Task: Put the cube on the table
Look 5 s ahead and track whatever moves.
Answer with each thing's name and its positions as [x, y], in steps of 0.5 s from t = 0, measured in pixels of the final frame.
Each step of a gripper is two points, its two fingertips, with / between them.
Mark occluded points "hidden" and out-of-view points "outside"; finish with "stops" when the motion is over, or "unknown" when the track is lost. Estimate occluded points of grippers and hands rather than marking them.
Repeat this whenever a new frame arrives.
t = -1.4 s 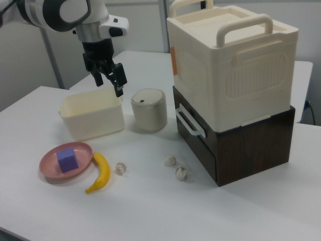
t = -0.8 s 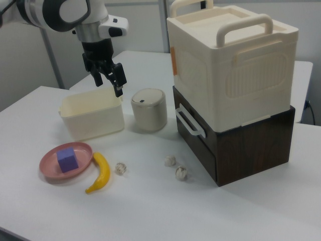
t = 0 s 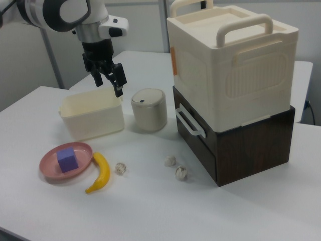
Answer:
purple cube: [67, 160] [67, 160] [67, 160] [67, 160] [67, 160] [67, 160] [68, 159] [72, 155] [80, 142] [103, 142] [130, 145]
gripper: [119, 95]/[101, 86] [113, 100]/[94, 95] [87, 121]/[67, 119] [68, 136]/[47, 136] [62, 153]/[39, 155] [76, 161]/[55, 166] [81, 163]/[63, 168] [79, 165]/[66, 167] [86, 152]/[74, 152] [105, 145]/[94, 144] [133, 155]/[125, 151]

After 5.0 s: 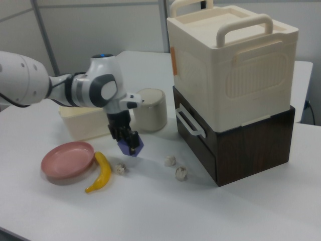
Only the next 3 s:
purple cube: [130, 145] [134, 148] [137, 151] [140, 154] stops
gripper: [133, 155]/[125, 151] [139, 164]/[131, 158] [145, 163]/[133, 154] [141, 138]/[130, 127] [134, 95]/[124, 83] [135, 87]/[123, 75] [127, 89]/[115, 77]

